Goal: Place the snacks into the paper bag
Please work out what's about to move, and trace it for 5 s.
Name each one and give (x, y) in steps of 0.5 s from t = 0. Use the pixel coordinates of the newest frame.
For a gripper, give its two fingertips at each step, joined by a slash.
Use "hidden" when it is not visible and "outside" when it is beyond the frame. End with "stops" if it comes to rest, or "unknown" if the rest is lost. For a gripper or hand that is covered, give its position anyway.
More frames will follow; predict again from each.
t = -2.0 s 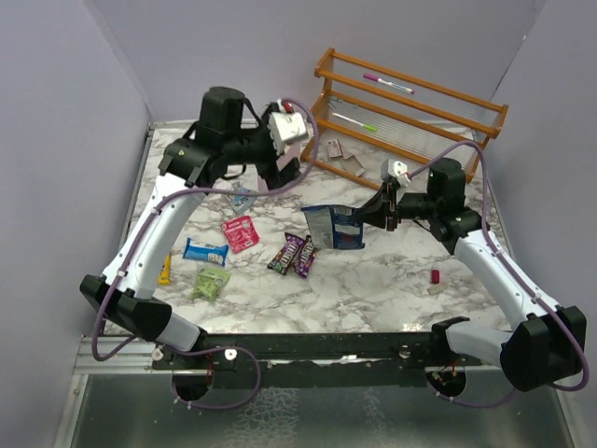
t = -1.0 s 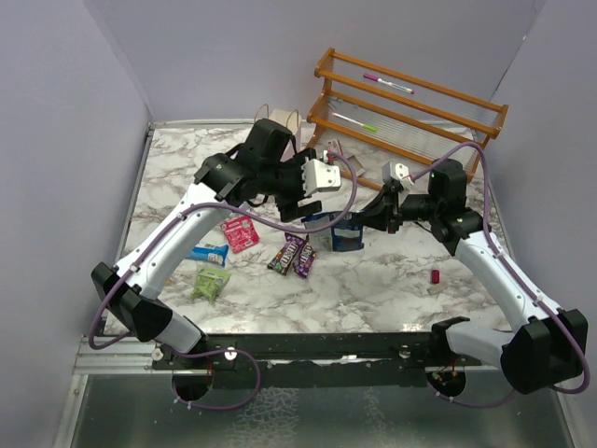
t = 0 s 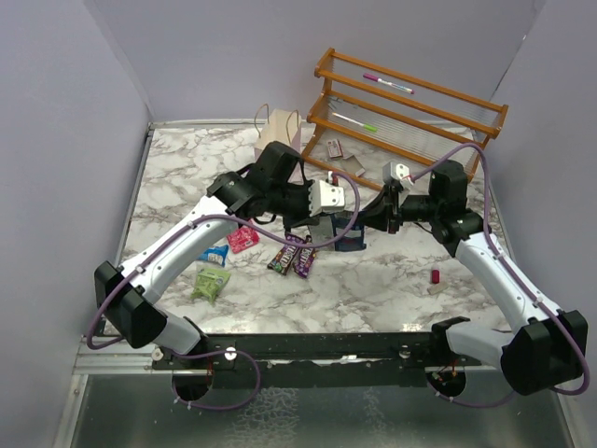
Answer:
dark blue snack pouch: (336, 231) (302, 192) (268, 152) (261, 119) (244, 114) (250, 112) (266, 123) (269, 107) (267, 95) (269, 90) (276, 94)
robot's left gripper: (320, 223)/(320, 224) (300, 179)/(300, 179) (238, 119)/(239, 120) (233, 102)/(234, 102) (218, 89)/(218, 89) (225, 92)/(225, 92) (248, 106)/(248, 106) (251, 107)/(251, 106) (252, 103)/(253, 103) (257, 96)/(258, 96) (263, 100)/(264, 100)
robot's right gripper: (351, 220)/(351, 218) (353, 224)/(360, 194) (355, 221)/(363, 191) (355, 221)/(363, 191) (354, 221)/(362, 191) (342, 215)/(347, 190) (284, 171)/(288, 153) (269, 134)/(272, 125) (264, 122)/(267, 115) stops

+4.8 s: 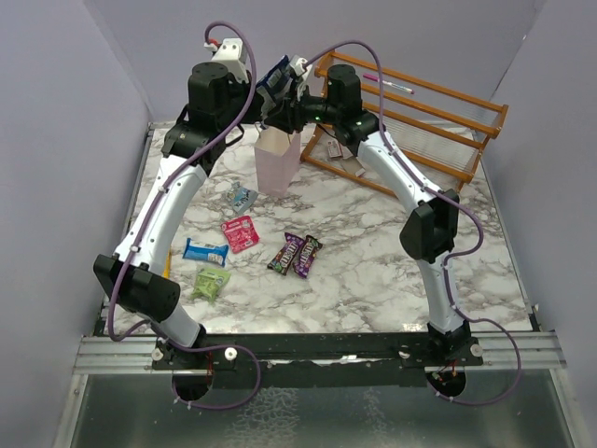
dark blue snack pouch: (274, 91) (278, 99) (280, 105) (279, 109) (279, 110) (277, 126) (275, 140) (273, 146) stops
robot's left gripper: (262, 98)/(263, 99) (267, 105)/(268, 105) (267, 107)/(268, 107) (266, 111)/(267, 111) (265, 111)/(265, 111) (266, 116)/(267, 116) (269, 128)/(274, 129) (256, 139)/(280, 152) (223, 199)/(246, 221) (206, 226)/(221, 251) (212, 241)/(217, 264)
robot's right gripper: (262, 123)/(265, 117) (267, 135)/(270, 130) (273, 126)/(276, 120) (278, 128)/(281, 121) (296, 134)/(298, 128) (323, 151)/(326, 146) (352, 181)/(356, 177) (360, 211)/(368, 200) (355, 223)/(373, 196) stops

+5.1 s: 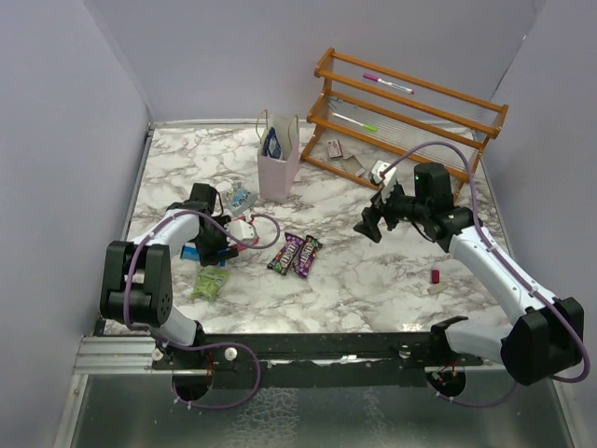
bright blue snack bar: (203, 254) (206, 249) (235, 199) (250, 140) (282, 113) (284, 111) (285, 128) (286, 145) (286, 153) stops
robot's left gripper: (213, 244)/(216, 263) (217, 246)/(219, 253) (232, 199)/(235, 203) (253, 136)/(256, 138) (280, 110)/(283, 111) (281, 106)/(284, 106) (281, 113)/(291, 112) (270, 112)/(291, 115) (265, 151)/(285, 167) (276, 238)/(288, 262) (279, 247)/(290, 270)

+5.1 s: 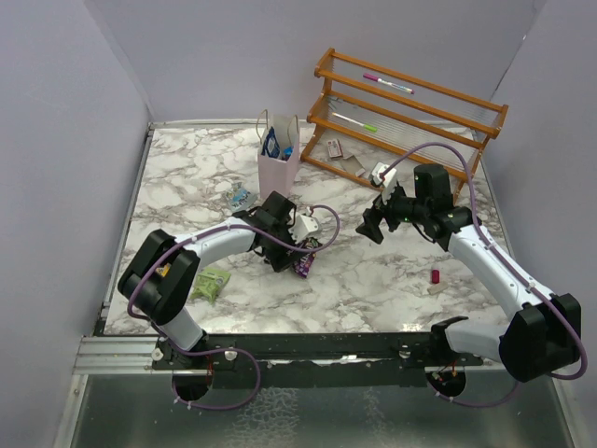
purple-brown candy packet: (285, 253) hidden hidden hidden hidden hidden (277, 147) (277, 151) hidden hidden hidden
robot's left gripper: (278, 246)/(288, 267) (277, 249)/(283, 260) (273, 239)/(277, 247) (251, 187)/(257, 194) (251, 138)/(259, 145) (269, 137)/(277, 142) (272, 134)/(280, 138) (279, 142)/(286, 144) (274, 138)/(291, 145) (266, 138)/(285, 151) (231, 181)/(252, 200)

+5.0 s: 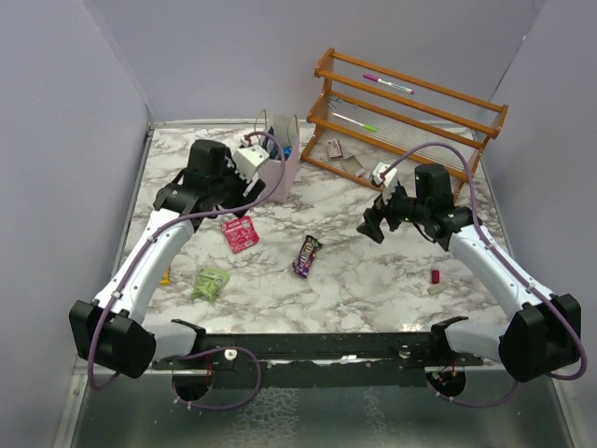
yellow candy packet: (161, 265) (161, 265) (161, 265) (161, 261) (161, 253) (160, 246) (184, 211) (211, 179) (239, 152) (263, 145) (274, 141)
robot's left gripper: (230, 182)/(251, 201) (172, 219)/(197, 231) (144, 247)/(169, 253) (152, 257)/(170, 261) (161, 259)/(169, 261) (163, 243)/(169, 244) (181, 208)/(186, 210) (213, 158)/(218, 161) (243, 143)/(248, 147) (268, 136)/(273, 140) (278, 126)/(283, 129)
robot's right gripper: (357, 228)/(374, 202) (357, 227)/(374, 201) (358, 227)/(374, 201) (358, 227)/(374, 201) (358, 227)/(374, 201) (358, 227)/(374, 201) (358, 227)/(374, 201) (358, 227)/(375, 200) (370, 214)/(393, 190) (376, 207)/(402, 185) (376, 207)/(402, 185)

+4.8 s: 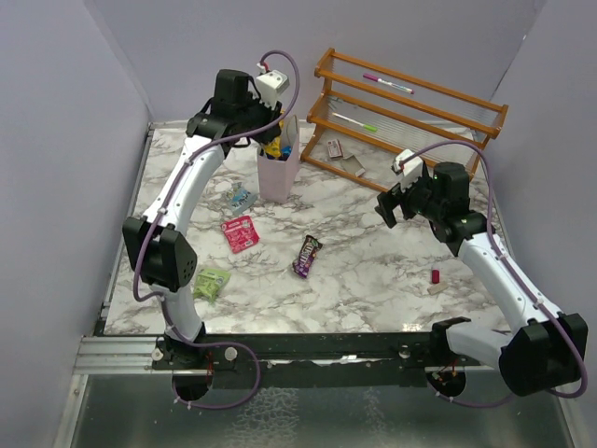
yellow candy packet: (272, 140) (276, 142) (279, 147) stops
purple-brown candy packet: (307, 256) (307, 256) (307, 256) (307, 256) (307, 256) (307, 256) (307, 256) (307, 258) (301, 256) (293, 238) hidden
robot's left gripper: (276, 128)/(280, 131) (279, 127)/(284, 129) (280, 131)/(287, 135) (277, 128)/(291, 136) (251, 130)/(270, 145) (283, 209)/(292, 228) (301, 251)/(305, 268) (301, 265)/(302, 270) (298, 266)/(298, 268) (291, 246)/(291, 248) (276, 203)/(277, 205)

